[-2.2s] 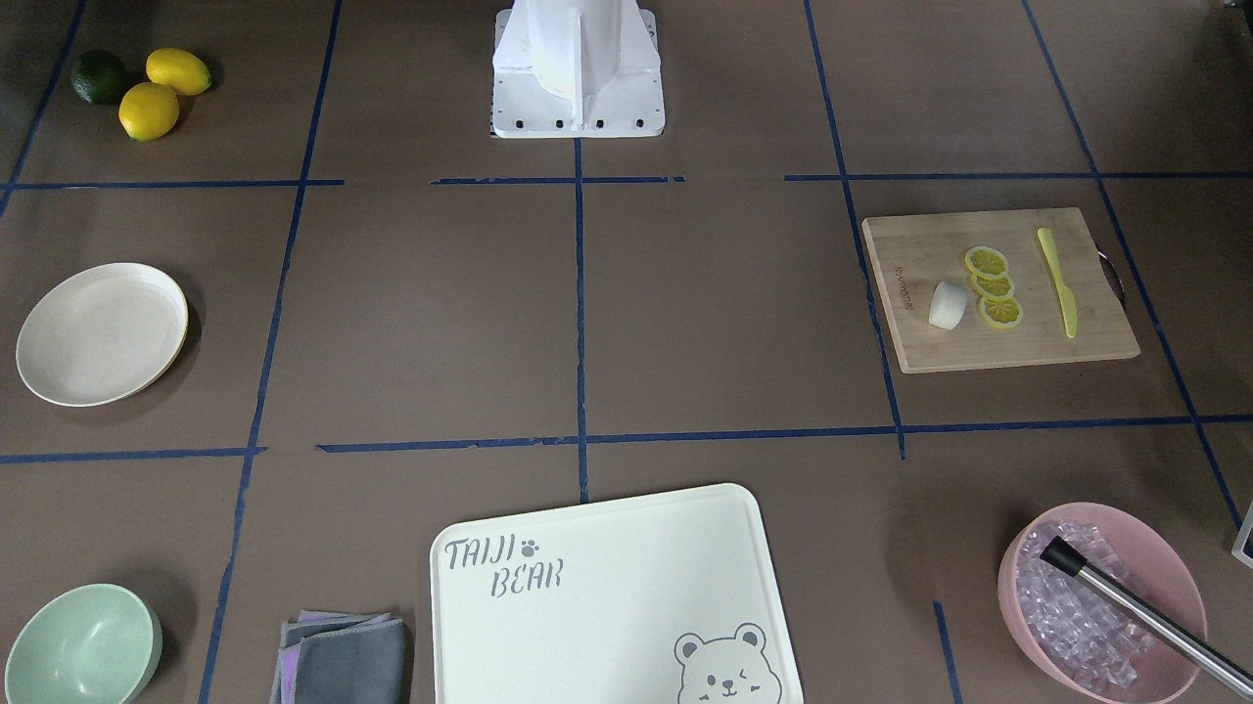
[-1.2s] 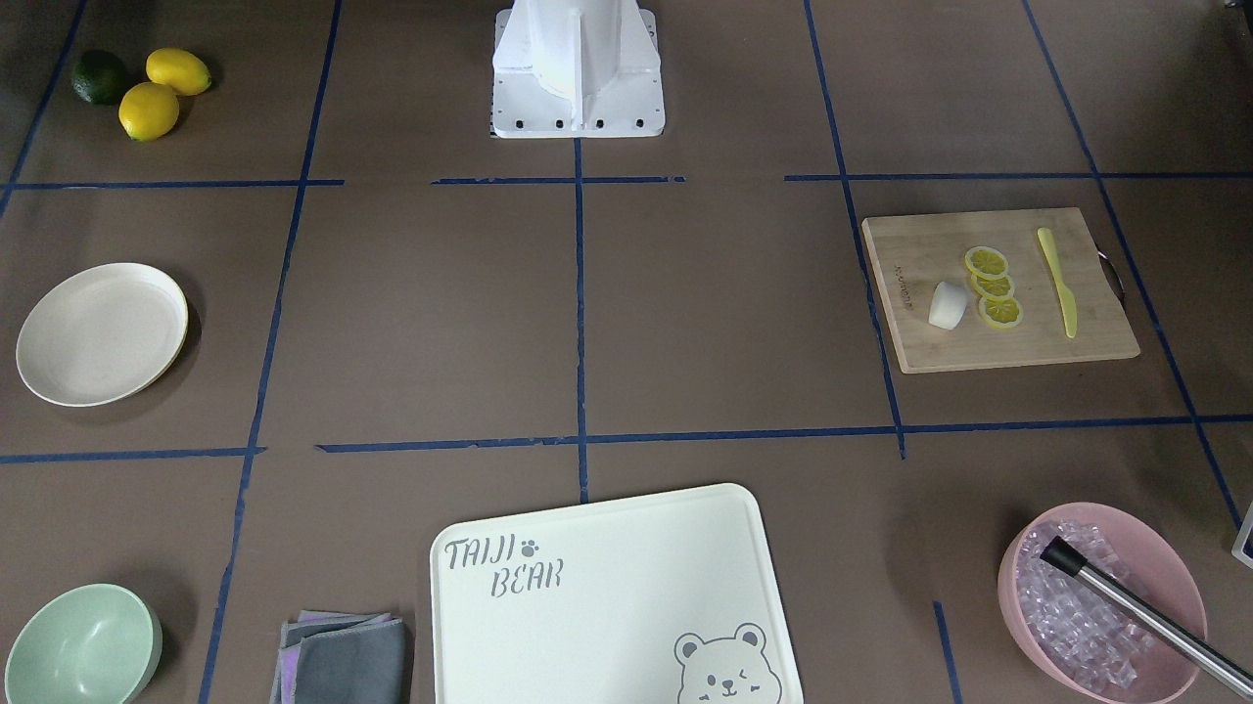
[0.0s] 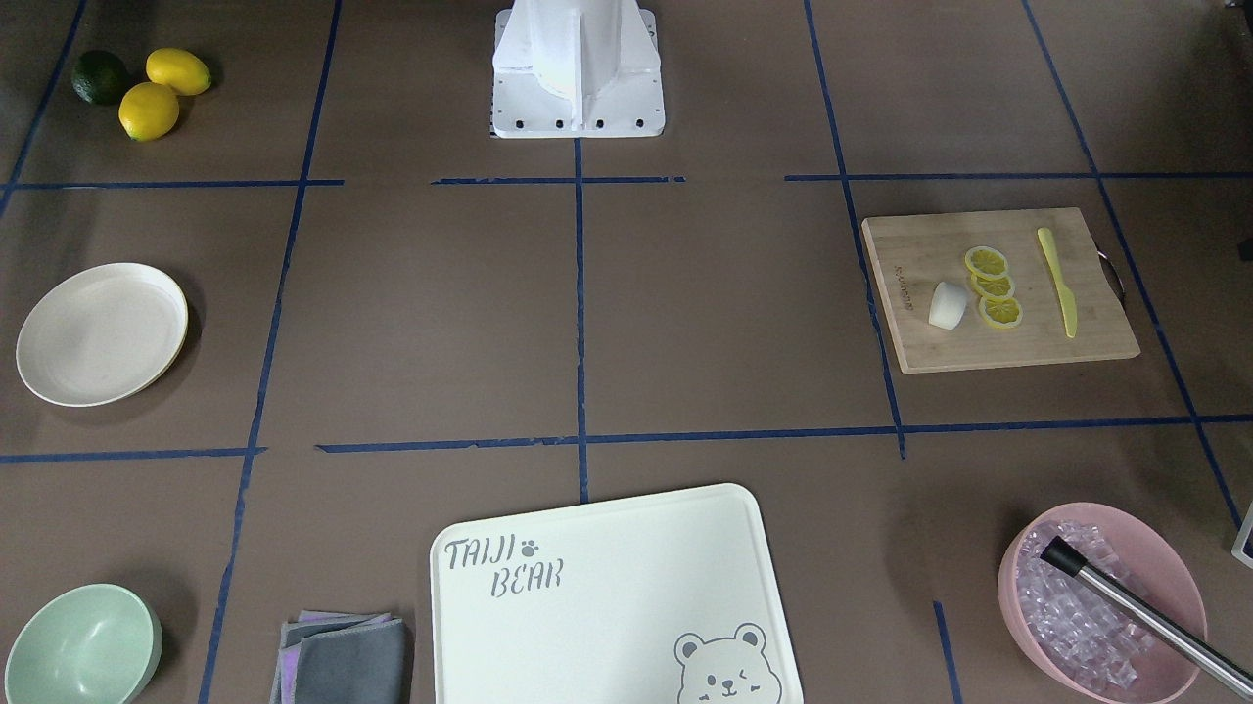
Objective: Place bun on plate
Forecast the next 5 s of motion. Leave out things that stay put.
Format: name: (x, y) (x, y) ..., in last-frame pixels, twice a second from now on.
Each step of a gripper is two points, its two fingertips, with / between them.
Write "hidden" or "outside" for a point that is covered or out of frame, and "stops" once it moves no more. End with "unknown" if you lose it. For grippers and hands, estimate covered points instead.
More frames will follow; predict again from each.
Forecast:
round cream plate: (102, 334) (102, 334) (102, 334) (109, 337) (118, 341) (172, 344) (314, 340) (475, 333) (557, 329) (564, 327) (570, 324)
robot's right gripper: outside (29, 337)/outside (60, 341)/(2, 343) (68, 341)/(13, 341) (58, 343)/(39, 344) (93, 336)/(90, 337) (261, 347)/(259, 347) (459, 327)/(456, 327) (509, 309)/(506, 309) (512, 309)/(502, 308) (480, 301)/(433, 295)

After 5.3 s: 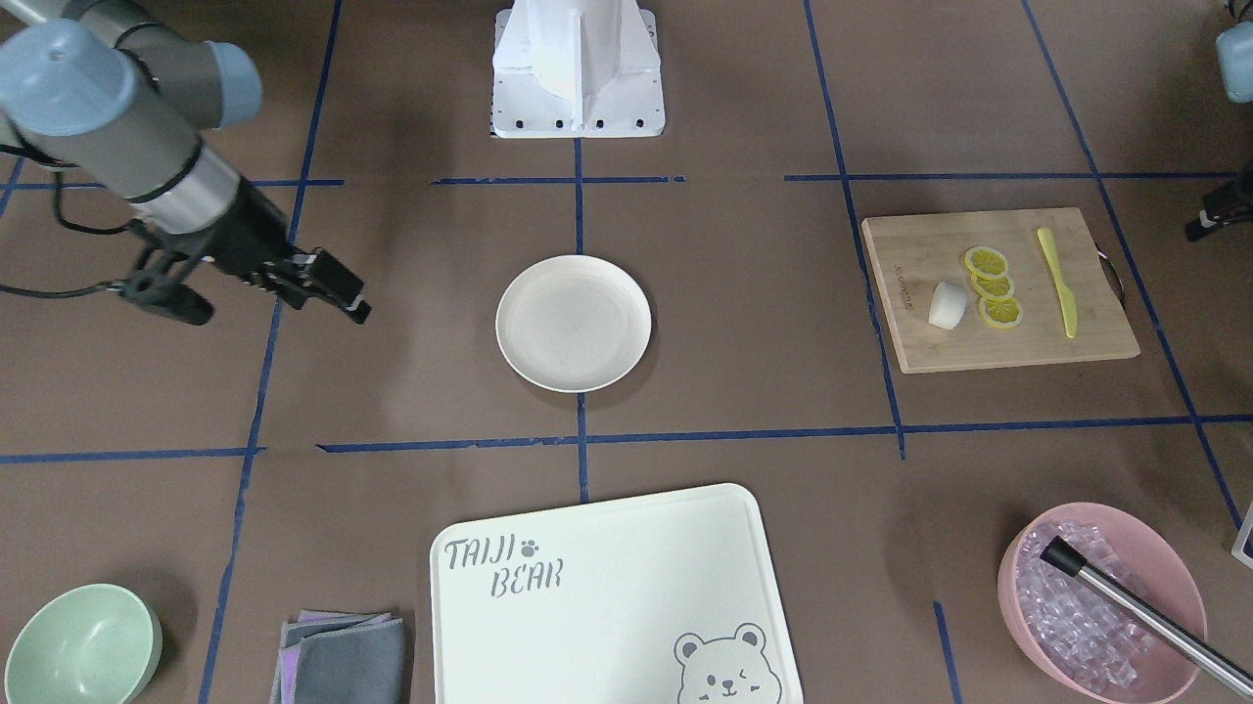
small white bun: (948, 305) (948, 305) (948, 305) (948, 305) (948, 305) (948, 305) (933, 304) (913, 303) (894, 301) (707, 256) (639, 269)
robot's left gripper: outside/(1194, 235) (1088, 259)/(1020, 236) (1005, 308)/(941, 282) (990, 322)/(926, 300) (986, 319)/(923, 300) (977, 316)/(916, 297) (969, 312)/(919, 296) (948, 310)/(921, 301) (904, 303)/(881, 295) (695, 253)/(674, 246) (583, 255)/(560, 250)
robot's right gripper: (370, 316)/(313, 304) (89, 310)/(26, 308) outside outside stops

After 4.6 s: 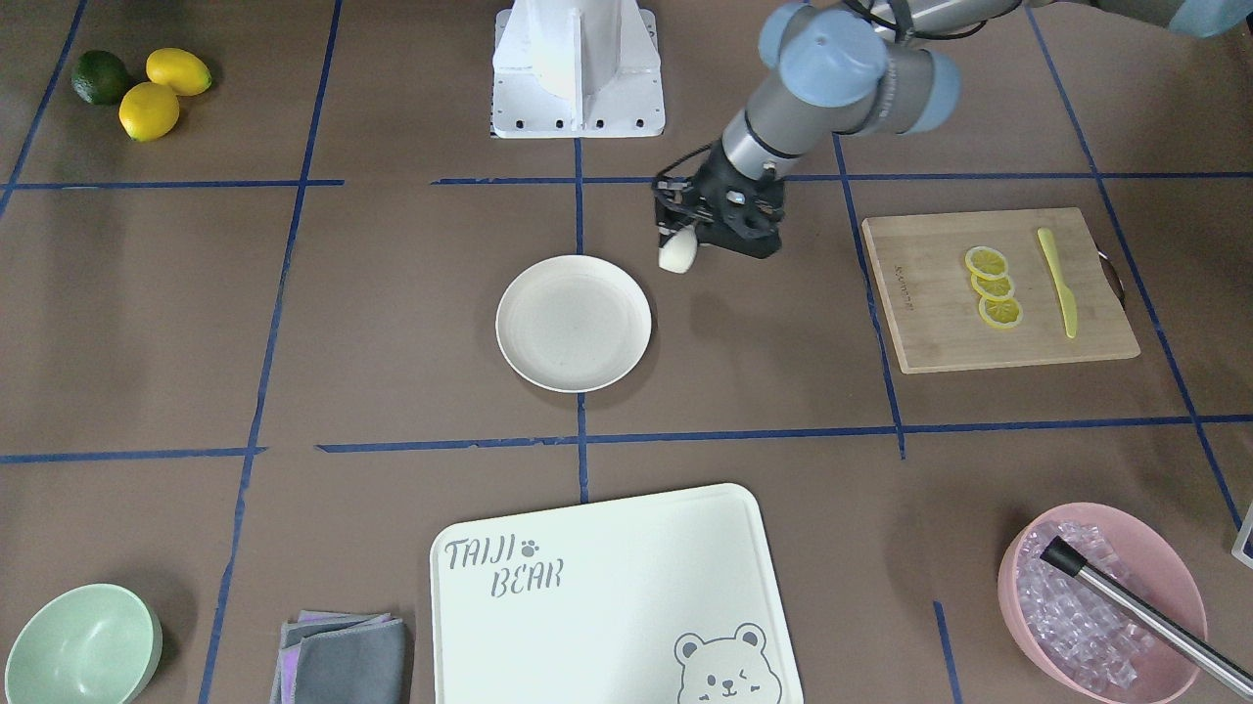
small white bun: (677, 248) (631, 272) (586, 296) (572, 307) (567, 316) stops
robot's left gripper: (666, 245)/(644, 239) (581, 260)/(558, 255) (587, 297)/(564, 295) (584, 310)/(561, 308) (579, 317)/(555, 315) (583, 318)/(553, 316) (595, 319)/(546, 315) (694, 299)/(627, 291) (910, 260)/(841, 242) (1133, 241)/(1058, 219) outside/(1224, 223)

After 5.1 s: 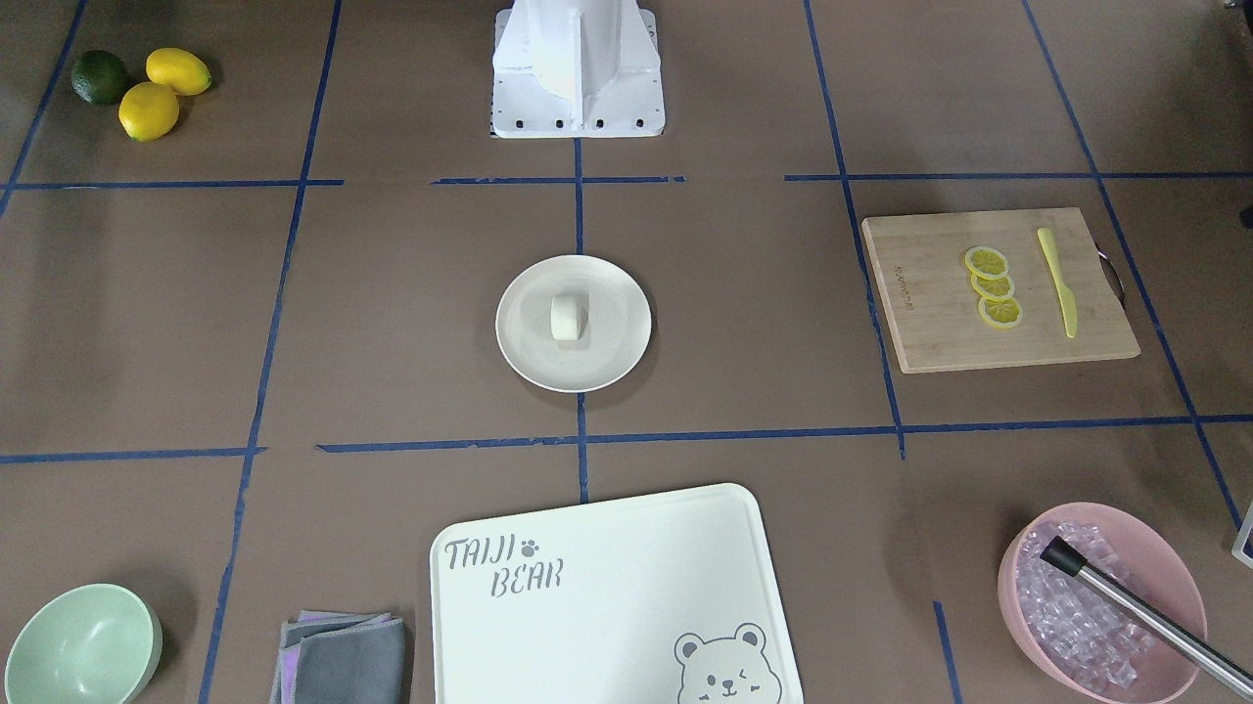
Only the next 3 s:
robot's left gripper: outside/(1247, 221) outside outside outside outside outside outside

